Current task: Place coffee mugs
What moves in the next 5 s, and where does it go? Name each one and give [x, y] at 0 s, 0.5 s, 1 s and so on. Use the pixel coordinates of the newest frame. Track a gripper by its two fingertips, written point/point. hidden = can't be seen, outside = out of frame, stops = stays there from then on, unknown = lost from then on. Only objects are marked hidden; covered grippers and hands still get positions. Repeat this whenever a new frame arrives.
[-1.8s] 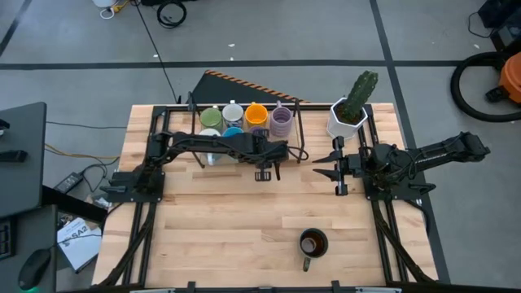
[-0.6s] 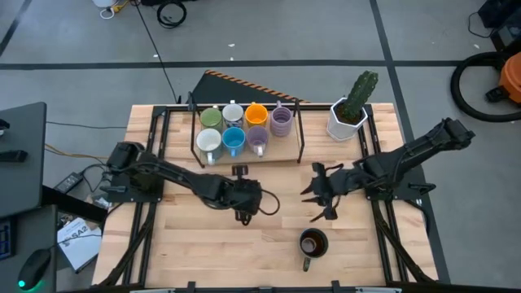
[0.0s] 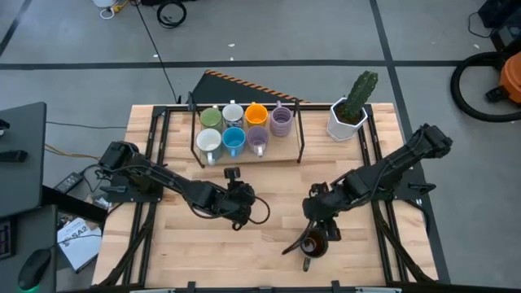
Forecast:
dark gray mug: [313, 246] [313, 243] [311, 234] [295, 204] [285, 165] [284, 156] [284, 147] [285, 144] [283, 142] stops
robot's left gripper: [250, 186]/[251, 190] [246, 181]/[246, 185] [236, 175]/[238, 179] [237, 173]/[238, 177] [235, 176]/[237, 180] [233, 174]/[234, 178] [223, 171]/[225, 175] stops
robot's right gripper: [317, 229]/[314, 217] [317, 233]/[316, 222] [314, 223]/[313, 220] [291, 194]/[290, 191] [282, 156]/[282, 153] [280, 149]/[279, 147] [281, 139]/[280, 136] [282, 135]/[281, 133] [281, 133]/[280, 129] [282, 135]/[281, 130] [280, 131]/[279, 125]

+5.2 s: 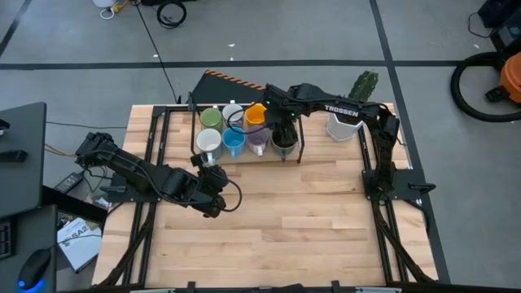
robot's left gripper: [223, 172]/[225, 176] [223, 172]/[225, 176] [223, 172]/[225, 176] [223, 172]/[225, 176] [223, 172]/[225, 176] [223, 172]/[225, 176] [223, 172]/[225, 176] [217, 169]/[218, 173] [210, 167]/[210, 167] [209, 175]/[209, 175] [206, 175]/[206, 175]
robot's right gripper: [281, 131]/[280, 122] [283, 131]/[282, 117] [283, 130]/[282, 120] [282, 130]/[282, 124] [283, 131]/[282, 126] [282, 131]/[282, 125] [283, 133]/[282, 123] [286, 129]/[286, 114] [290, 143]/[291, 128] [303, 159]/[303, 143] [312, 165]/[312, 149]

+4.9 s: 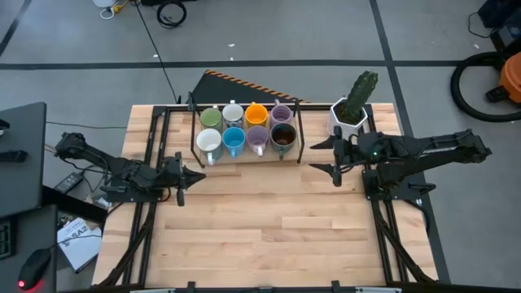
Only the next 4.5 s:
robot's right gripper: [310, 165]/[310, 149] [312, 161]/[314, 146] [314, 159]/[317, 148] [318, 155]/[321, 148] stops

